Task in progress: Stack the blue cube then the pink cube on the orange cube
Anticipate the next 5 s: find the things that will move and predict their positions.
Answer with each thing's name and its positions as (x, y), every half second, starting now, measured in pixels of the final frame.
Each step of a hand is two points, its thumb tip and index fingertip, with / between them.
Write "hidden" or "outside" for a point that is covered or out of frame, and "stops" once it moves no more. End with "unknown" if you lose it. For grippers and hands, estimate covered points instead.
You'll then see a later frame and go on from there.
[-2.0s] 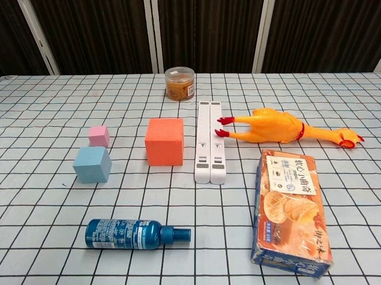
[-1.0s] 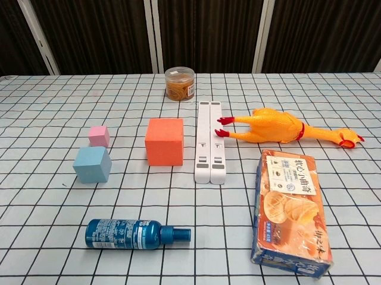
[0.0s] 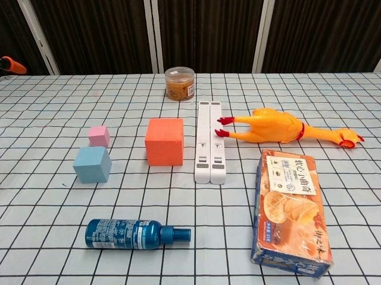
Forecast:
robot hand with orange fingertips: (0, 131)/(26, 72) (30, 168)/(67, 110) (55, 176)/(83, 132) (70, 175)/(89, 140) (74, 173)/(90, 139) (73, 174)/(90, 141) (73, 174)/(88, 142) (79, 175)/(91, 145) (77, 171)/(88, 142) (77, 172)/(86, 143) (80, 173)/(89, 145)

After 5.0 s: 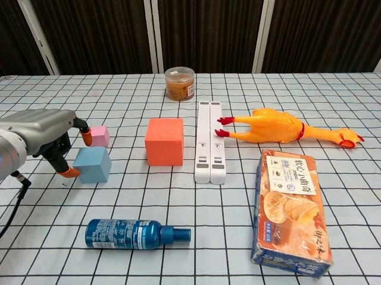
blue cube: (92, 164) (92, 165) (92, 159) (86, 116) (117, 100) (131, 102) (144, 103) (152, 109) (155, 111) (160, 117) (159, 117)
robot hand with orange fingertips: (80, 173)/(89, 145) (80, 173)/(88, 148) (80, 166)/(88, 142) (73, 122)/(82, 97) (105, 105)/(111, 83) (120, 107)/(126, 84) (133, 107)/(139, 85) (141, 113)/(148, 91) (145, 116)/(150, 94) (151, 121)/(155, 100) (149, 122)/(154, 101)

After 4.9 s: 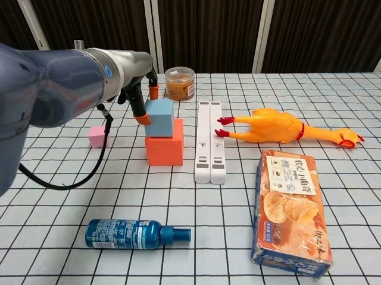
robot hand with orange fingertips: (149, 122)/(154, 101) (149, 121)/(154, 99) (149, 121)/(154, 99) (148, 118)/(154, 97) (149, 119)/(156, 99) (149, 119)/(156, 100) (152, 116)/(158, 96) (156, 116)/(163, 96) (156, 118)/(162, 97) (156, 119)/(162, 99) (158, 121)/(163, 100)

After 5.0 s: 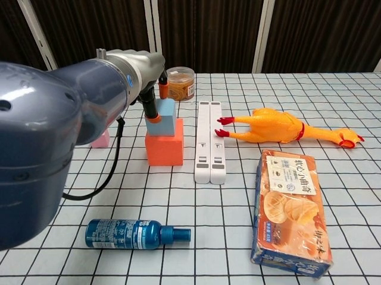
robot hand with orange fingertips: (158, 121)/(163, 100) (156, 121)/(164, 94) (114, 84)/(125, 57) (59, 109)/(76, 77) (53, 130)/(65, 102) (70, 134)/(76, 111) (83, 138)/(88, 117) (85, 141)/(92, 121) (91, 142)/(97, 124) (96, 143)/(101, 126) (95, 143)/(100, 127)

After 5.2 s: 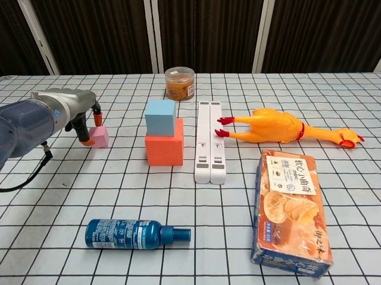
pink cube: (98, 137) (98, 137) (98, 137) (98, 137) (98, 138) (100, 133) (109, 105) (125, 80) (141, 80) (146, 85) (147, 88)
robot hand with orange fingertips: (94, 142)/(99, 127) (96, 138)/(101, 125) (98, 140)/(100, 127) (99, 141)/(101, 128) (98, 140)/(100, 128) (99, 134)/(101, 123) (107, 106)/(111, 94) (124, 79)/(128, 67) (141, 79)/(144, 66) (146, 84)/(149, 72) (146, 87)/(151, 75)

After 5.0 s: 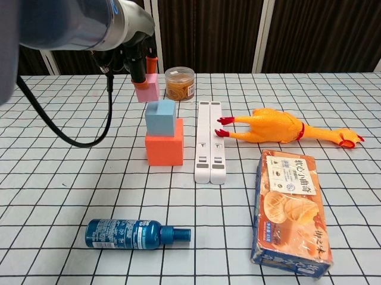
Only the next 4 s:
pink cube: (147, 88) (148, 91) (154, 95) (155, 95) (157, 96) stops
robot hand with orange fingertips: (146, 87)/(151, 75) (148, 91)/(152, 79) (153, 94)/(158, 82) (155, 95)/(159, 82) (156, 96)/(161, 83) (157, 97)/(163, 83) (146, 82)/(155, 66) (98, 25)/(113, 5) outside

